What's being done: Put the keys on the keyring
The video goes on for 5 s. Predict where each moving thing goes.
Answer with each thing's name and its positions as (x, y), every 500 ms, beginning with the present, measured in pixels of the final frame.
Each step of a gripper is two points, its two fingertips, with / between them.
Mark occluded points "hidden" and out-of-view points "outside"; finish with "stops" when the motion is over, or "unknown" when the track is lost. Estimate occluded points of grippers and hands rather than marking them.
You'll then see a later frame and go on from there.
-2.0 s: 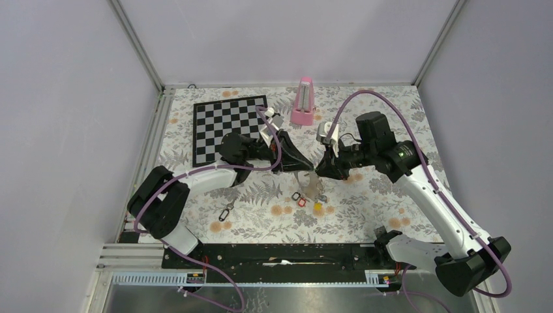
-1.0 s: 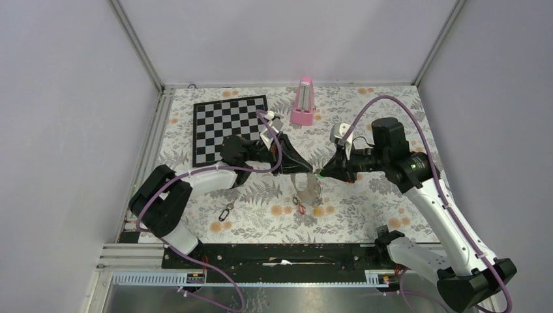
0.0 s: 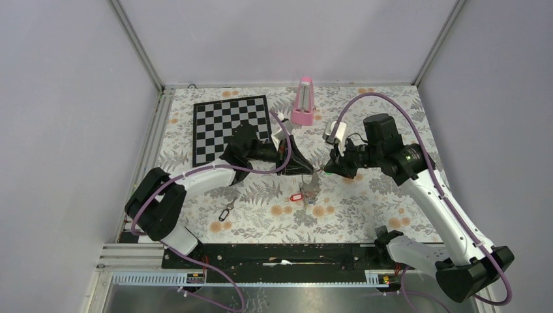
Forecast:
large metal keyring with tagged keys: (310, 187) (323, 182) (331, 182) (338, 184) (341, 184) stops
robot's left gripper: (314, 168)/(314, 171) (309, 158)/(307, 173) (297, 155)/(298, 171) (290, 158)/(292, 176) (276, 152)/(283, 173) (264, 147)/(274, 168) (257, 143)/(270, 162) stops
robot's right gripper: (325, 169)/(325, 168) (338, 169)/(339, 168) (360, 176)/(360, 175) (372, 183)/(372, 182) (379, 187)/(379, 186) (378, 182)/(381, 177) (374, 183)/(381, 176) (368, 185)/(375, 182) (370, 186)/(375, 184) (370, 188)/(373, 187) (371, 186)/(371, 186)

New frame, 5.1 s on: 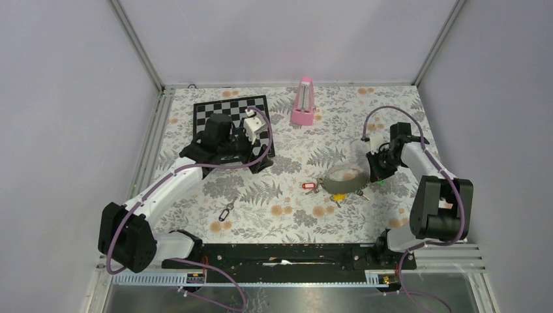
large metal keyring with tagged keys: (344, 180) (338, 171) (329, 174) (321, 177) (308, 181) (311, 180) (306, 184) (301, 189) (297, 197) (292, 206) (294, 205)
robot's left gripper: (260, 144)/(273, 163) (283, 135)/(289, 151) (312, 146)/(312, 164) (316, 153)/(315, 164) (316, 160)/(316, 164) (315, 166)/(314, 166) (302, 179)/(302, 180) (298, 182)/(298, 182) (304, 189)/(304, 189) (289, 199)/(289, 200) (286, 202)/(286, 202)
robot's right gripper: (372, 181)/(372, 181) (352, 159)/(352, 159) (325, 156)/(325, 156) (318, 158)/(318, 158) (315, 161)/(315, 161) (316, 164)/(317, 159) (320, 169)/(321, 160) (318, 174)/(319, 166) (316, 177)/(317, 168) stops

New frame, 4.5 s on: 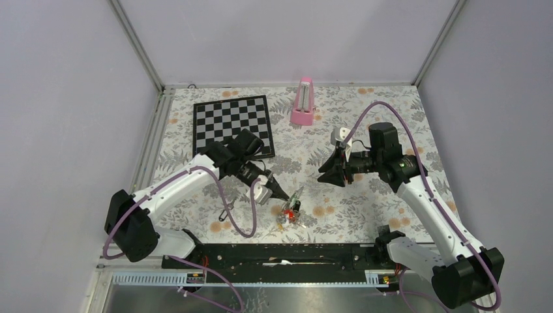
large metal keyring with tagged keys: (292, 207) (294, 205) (297, 202) (304, 194) (304, 194) (306, 192) (309, 186) (310, 188) (311, 191) stops
robot's left gripper: (288, 200)/(288, 200) (286, 202)/(286, 202) (297, 192)/(296, 192) (306, 181)/(306, 181) (308, 179)/(308, 179) (308, 178)/(308, 178) (305, 172)/(302, 189) (287, 159)/(287, 178) (248, 166)/(254, 185) (220, 195)/(229, 208) (220, 204)/(228, 211)
robot's right gripper: (317, 179)/(318, 171) (317, 180)/(318, 172) (316, 181)/(317, 173) (312, 182)/(312, 174) (310, 182)/(309, 176) (309, 177)/(309, 177) (314, 173)/(314, 173) (316, 175)/(316, 175) stops

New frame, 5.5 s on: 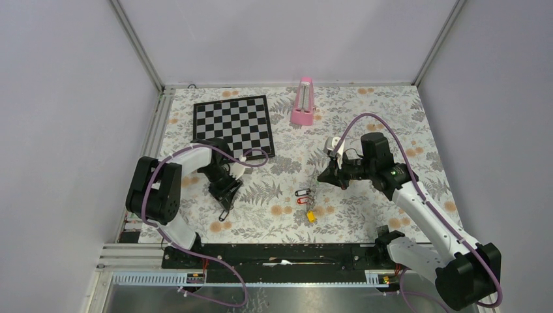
large metal keyring with tagged keys: (311, 193) (311, 193) (311, 193) (311, 193) (311, 193) (311, 193) (311, 193) (311, 193) (305, 191) (299, 189) (294, 188)
key with black tag: (226, 211) (226, 211) (226, 211) (226, 211) (226, 211) (226, 211) (227, 207) (230, 195) hidden hidden hidden
robot's left gripper: (225, 207)/(228, 210) (227, 207)/(228, 208) (226, 205)/(230, 208) (226, 204)/(231, 208) (227, 206)/(232, 211) (228, 208)/(230, 210) (228, 208)/(229, 209) (233, 195)/(233, 195) (260, 174)/(260, 174) (286, 166)/(286, 166) (291, 163)/(291, 163)
robot's right gripper: (318, 178)/(318, 178) (318, 178)/(318, 178) (318, 179)/(318, 179) (318, 179)/(318, 179) (318, 179)/(318, 179) (318, 178)/(318, 178) (318, 178)/(318, 178) (318, 178)/(318, 178) (315, 177)/(315, 177) (301, 174)/(301, 174) (295, 172)/(295, 172)

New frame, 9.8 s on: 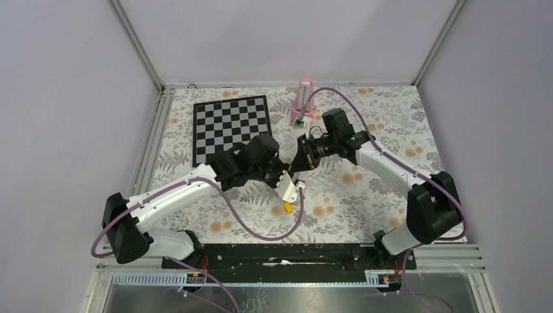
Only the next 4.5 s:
large metal keyring with tagged keys: (294, 185) (297, 184) (300, 183) (300, 183) (301, 183) (302, 183) stops
robot's right gripper: (288, 171)/(288, 171) (288, 169)/(288, 169) (289, 170)/(289, 170) (289, 170)/(289, 170) (289, 171)/(289, 171) (289, 171)/(289, 171) (289, 171)/(289, 171) (290, 169)/(290, 169) (293, 174)/(293, 174) (301, 170)/(301, 170)

